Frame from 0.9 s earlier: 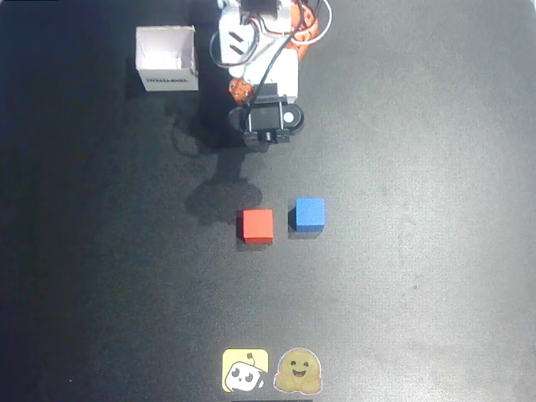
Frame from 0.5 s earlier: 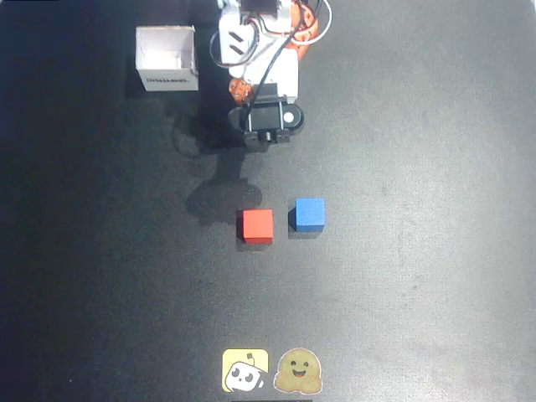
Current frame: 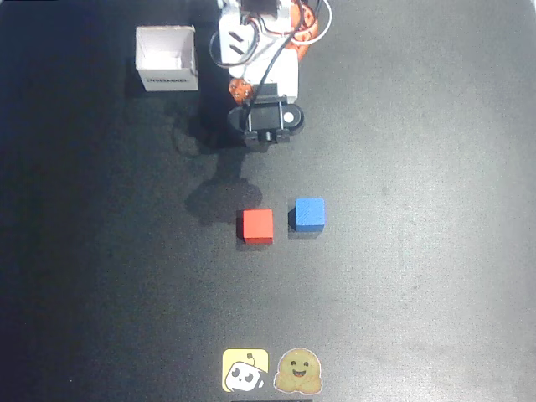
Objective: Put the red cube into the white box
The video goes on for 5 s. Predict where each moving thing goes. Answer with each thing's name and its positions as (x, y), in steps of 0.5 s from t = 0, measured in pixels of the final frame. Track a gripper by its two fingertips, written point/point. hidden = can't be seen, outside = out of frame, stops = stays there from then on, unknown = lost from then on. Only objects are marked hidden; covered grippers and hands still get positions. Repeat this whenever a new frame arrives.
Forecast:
red cube: (258, 226) (258, 226) (258, 226) (258, 226) (258, 226) (258, 226) (258, 226) (237, 204) (158, 106) (156, 49) (162, 39)
orange and white gripper: (259, 139)/(268, 139) (259, 139)/(268, 139) (255, 149)/(265, 149) (250, 195)/(268, 193) (227, 211)/(279, 214) (231, 221)/(278, 222) (235, 230)/(277, 229) (224, 210)/(255, 212) (146, 97)/(172, 118) (147, 43)/(165, 61) (153, 35)/(171, 53)

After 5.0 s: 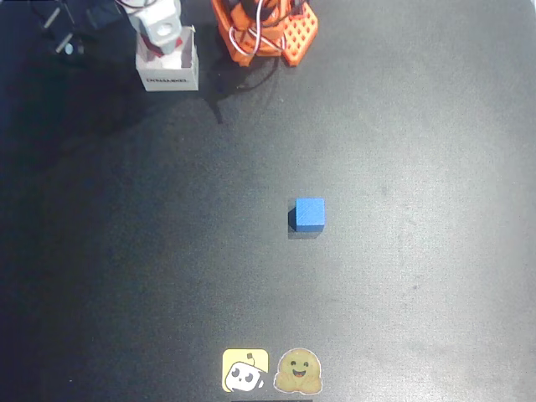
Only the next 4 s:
red cube: (162, 39) (167, 43) (171, 48) (176, 53) stops
orange and white gripper: (153, 35)/(171, 53) (195, 82)/(210, 93) (237, 128)/(248, 134) (279, 174)/(287, 174) (282, 155)/(290, 155) (268, 147)/(276, 146) (256, 142)/(265, 142) stops

